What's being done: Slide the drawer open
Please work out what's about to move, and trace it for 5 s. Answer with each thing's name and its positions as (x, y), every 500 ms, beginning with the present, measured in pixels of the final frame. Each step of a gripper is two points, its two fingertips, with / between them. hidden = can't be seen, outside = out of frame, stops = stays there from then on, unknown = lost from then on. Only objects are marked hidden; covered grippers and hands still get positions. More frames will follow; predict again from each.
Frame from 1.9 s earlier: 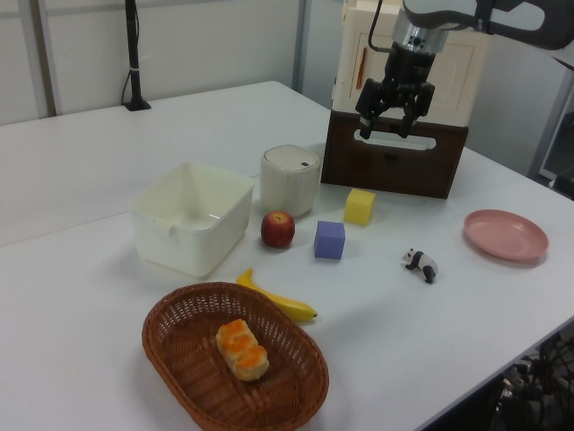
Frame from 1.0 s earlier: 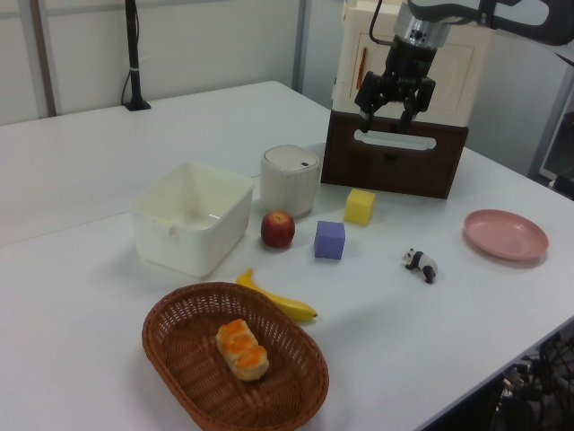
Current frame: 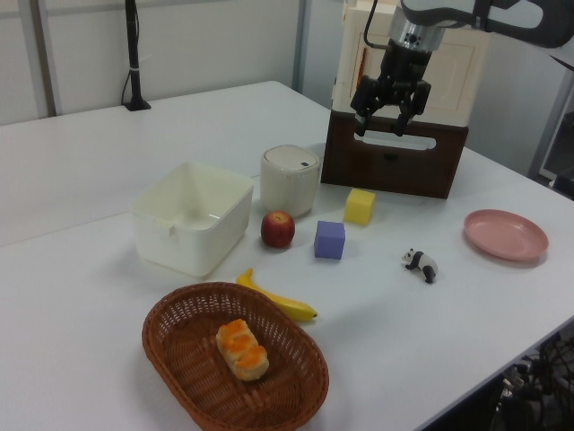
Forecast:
gripper: (396, 134)/(360, 134) (396, 135)/(360, 135) (400, 130)/(374, 139) (407, 121)/(400, 141) (406, 128)/(402, 152) (409, 145)/(405, 169) (409, 139)/(404, 164) (407, 135)/(401, 162) stops

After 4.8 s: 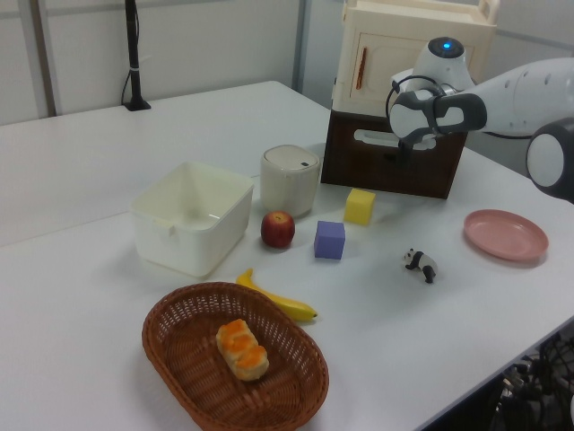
gripper: (406, 136)/(399, 163) (405, 140)/(398, 167) (404, 142)/(399, 170) (404, 145)/(399, 169) (404, 146)/(399, 169) (403, 147)/(399, 169) (400, 150)/(396, 172) (397, 153)/(393, 176) (392, 158)/(389, 180) (386, 160)/(384, 183) (385, 163)/(383, 186)

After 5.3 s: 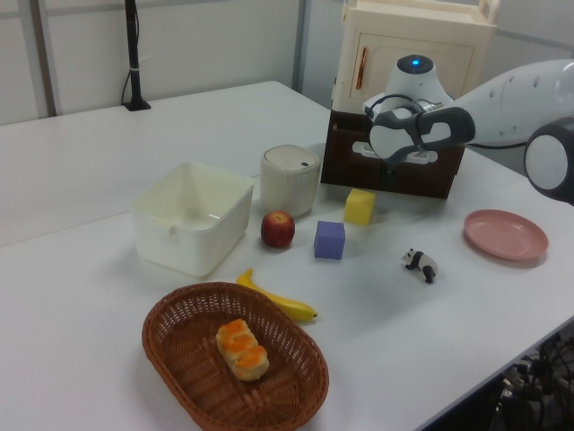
gripper: (385, 165)/(383, 188) (381, 170)/(381, 192) (382, 171)/(381, 193) (381, 171)/(381, 193) (378, 173)/(378, 195) (378, 173)/(378, 197) (377, 170)/(377, 194) (379, 165)/(378, 189) (379, 148)/(377, 173) (370, 144)/(369, 169) (364, 135)/(358, 160)

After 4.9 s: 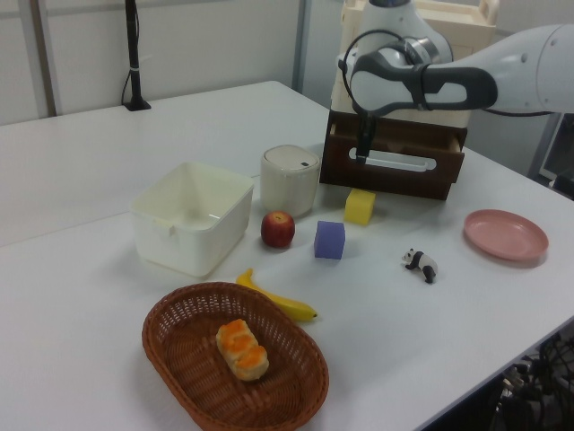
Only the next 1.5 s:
gripper: (365, 136)/(361, 161) (364, 143)/(349, 164) (383, 143)/(357, 159) (400, 132)/(364, 142)

